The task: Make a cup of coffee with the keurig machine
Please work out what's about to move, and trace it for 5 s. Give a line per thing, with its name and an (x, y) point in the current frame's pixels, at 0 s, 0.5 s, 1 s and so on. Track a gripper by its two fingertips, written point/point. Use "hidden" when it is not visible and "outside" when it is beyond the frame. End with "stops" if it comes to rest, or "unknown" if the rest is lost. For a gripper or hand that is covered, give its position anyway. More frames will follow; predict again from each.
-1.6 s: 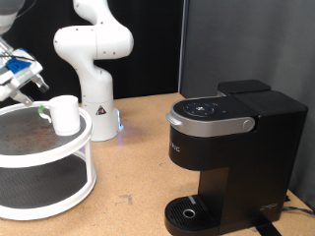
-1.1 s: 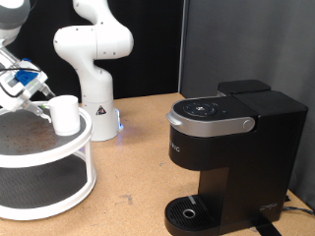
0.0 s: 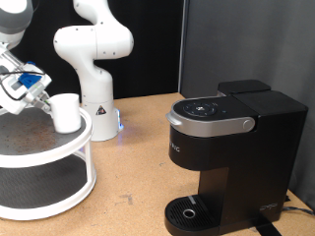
white mug: (64, 113) (70, 102) (76, 90) (85, 88) (99, 101) (114, 113) (127, 129) (140, 151) (144, 164) (156, 174) (172, 181)
robot gripper: (50, 110)/(52, 106) (55, 99)/(57, 95) (61, 88)/(63, 85) (69, 86)/(71, 82) (82, 97)/(85, 93) (95, 107)/(98, 103) (109, 123)/(112, 119) (124, 146)/(126, 142) (127, 158)/(130, 154) (139, 168)/(142, 164) (156, 175)/(158, 171)

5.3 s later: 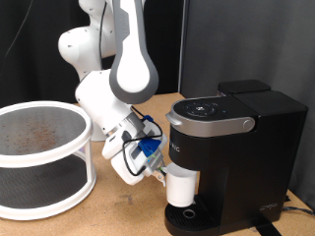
white mug: (180, 184) (184, 192) (186, 198) stops
robot gripper: (163, 177)/(166, 174) (167, 185)/(169, 181) (169, 192)/(172, 187) (159, 196)/(166, 179) (142, 184)/(152, 159) (141, 167)/(150, 142) (150, 146)/(156, 123) (154, 126)/(159, 106) (175, 93)/(173, 90) (191, 61)/(188, 59) (202, 42)/(193, 43)

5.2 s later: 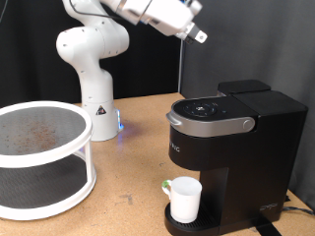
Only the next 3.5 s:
robot gripper: (205, 39)/(192, 41) (208, 43)/(191, 46) (211, 47)/(189, 51) (214, 51)/(188, 56) (216, 68)/(191, 68) (212, 82)/(193, 80) (208, 95)/(195, 92) (205, 106)/(198, 104)

